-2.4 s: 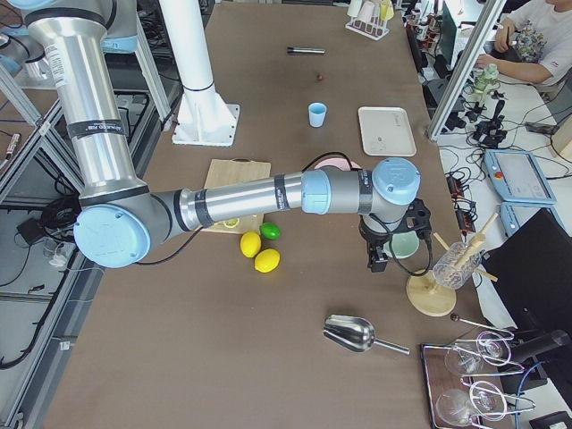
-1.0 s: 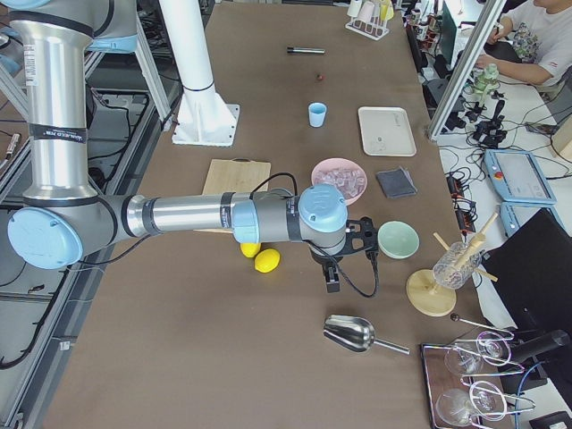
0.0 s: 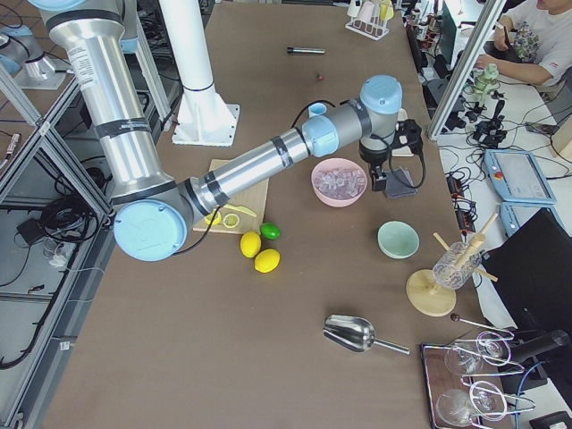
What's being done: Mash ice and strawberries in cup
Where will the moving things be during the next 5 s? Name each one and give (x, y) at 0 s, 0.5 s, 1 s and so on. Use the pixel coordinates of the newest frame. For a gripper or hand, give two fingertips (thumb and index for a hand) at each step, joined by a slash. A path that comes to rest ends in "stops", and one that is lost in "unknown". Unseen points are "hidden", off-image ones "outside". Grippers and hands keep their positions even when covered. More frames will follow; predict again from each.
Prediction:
clear ice cube: (328, 181) (328, 181) (328, 181) (328, 181) (328, 181) (328, 181) (328, 181) (328, 181) (327, 181) (327, 181) (330, 157)
robot's right gripper: (367, 166)/(374, 192) (352, 135)/(359, 156) (334, 161)/(341, 181) (328, 164)/(335, 184) (328, 168)/(335, 187) (327, 169)/(335, 187) (324, 170)/(331, 187) (321, 171)/(327, 186) (322, 175)/(326, 184) (324, 177)/(326, 182) (329, 169)/(331, 175)

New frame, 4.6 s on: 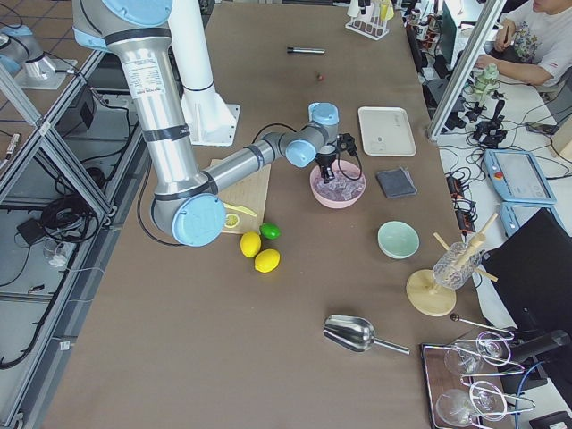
clear ice cube: (327, 181) (330, 149) (334, 117) (331, 108) (328, 104) (324, 103) (320, 106) (317, 108) hidden hidden hidden
hand on the left: (503, 45)/(499, 49) (503, 45)/(499, 49) (503, 45)/(499, 49) (500, 43)/(495, 47) (497, 41)/(491, 45) stops
robot's left gripper: (367, 6)/(362, 14) (367, 7)/(362, 15) (366, 9)/(361, 17) (367, 9)/(362, 17) (367, 9)/(362, 17) (369, 10)/(364, 18) (369, 10)/(364, 18) (368, 10)/(363, 18) (369, 10)/(364, 18) (367, 15)/(362, 23) (366, 18)/(361, 26)
robot's right gripper: (324, 177)/(326, 182) (331, 164)/(333, 169) (333, 114)/(334, 119) (324, 88)/(325, 93) (325, 97)/(326, 101) (322, 99)/(323, 103) (319, 104)/(320, 108) (315, 104)/(316, 109) (323, 87)/(327, 100) (340, 114)/(349, 129) (350, 151)/(361, 166)

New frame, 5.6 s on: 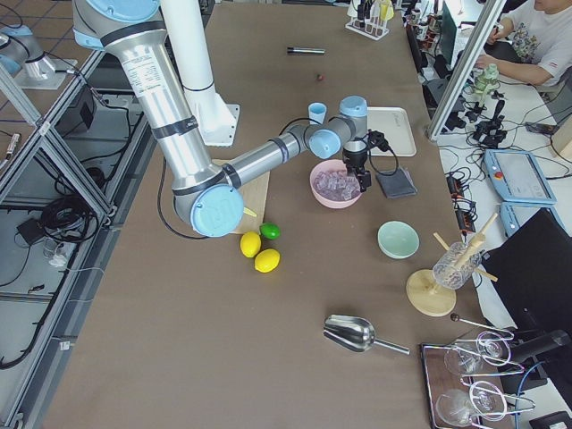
clear ice cube: (350, 195) (350, 195) (350, 195) (350, 195) (350, 195) (350, 195) (351, 195) (351, 196) (352, 193) (353, 185) (354, 177)
hand on the left: (494, 39)/(489, 43) (494, 39)/(489, 43) (494, 39)/(489, 43) (494, 39)/(489, 43) (494, 39)/(489, 43) (495, 40)/(489, 43) (499, 42)/(494, 46) (503, 45)/(499, 49) stops
robot's right gripper: (351, 175)/(363, 190) (347, 177)/(359, 193) (342, 178)/(353, 191) (340, 180)/(350, 193) (340, 182)/(349, 195) (340, 182)/(349, 195) (340, 181)/(349, 195) (341, 185)/(349, 198) (342, 188)/(348, 197) (344, 191)/(347, 195) (348, 182)/(351, 187)

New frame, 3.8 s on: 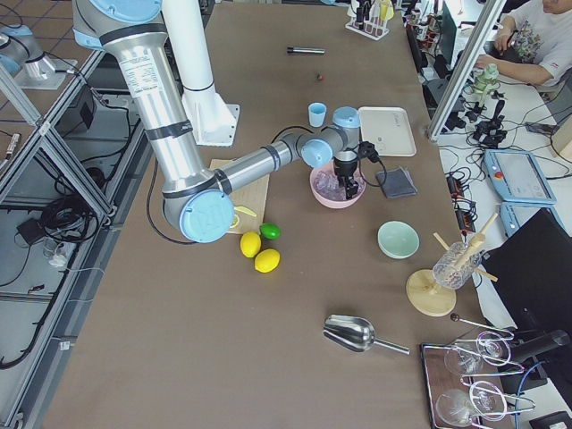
clear ice cube: (351, 196) (353, 188) (354, 180) (353, 160) (338, 117) (327, 105) (319, 98) (317, 106) hidden hidden hidden
robot's right gripper: (341, 187)/(349, 198) (344, 191)/(347, 195) (346, 188)/(349, 192) (352, 155)/(354, 160) (337, 108)/(338, 112) (323, 90)/(323, 93) (321, 94)/(321, 98) (319, 102)/(319, 106) (318, 106)/(318, 109) (320, 101)/(320, 110) (336, 90)/(337, 104)

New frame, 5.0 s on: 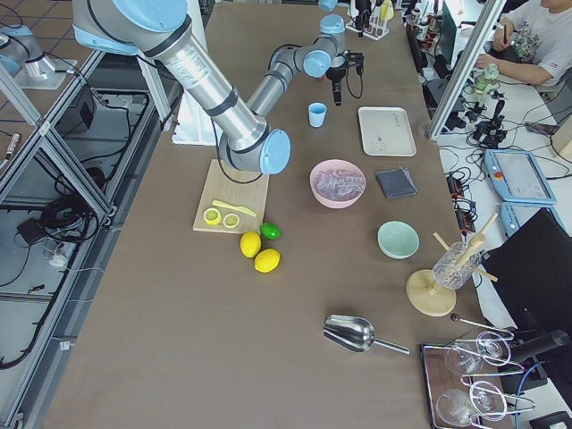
robot's right gripper: (337, 92)/(338, 105) (349, 132)/(353, 145) (355, 146)/(360, 160) (350, 160)/(357, 174) (345, 172)/(352, 186) (343, 176)/(352, 189) (344, 180)/(352, 192) (346, 184)/(351, 192) (347, 186)/(351, 193) (347, 186)/(351, 193) (348, 184)/(350, 187)

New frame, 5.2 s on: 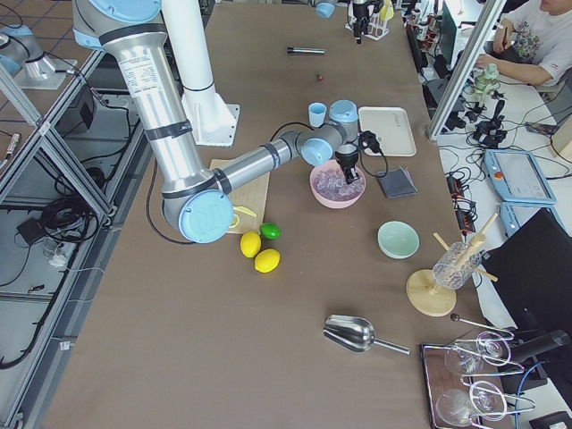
clear ice cube: (344, 187) (344, 187) (344, 187) (344, 187) (344, 187) (344, 187) (344, 187) (344, 185) (345, 183) (345, 180) (339, 150)
robot's right gripper: (348, 182)/(349, 184) (351, 177)/(351, 177) (355, 171)/(355, 171) (353, 175)/(353, 175) (344, 171)/(349, 180) (340, 172)/(346, 184) (338, 176)/(343, 186) (338, 180)/(341, 187) (338, 180)/(341, 185) (342, 175)/(345, 180) (353, 143)/(355, 149)

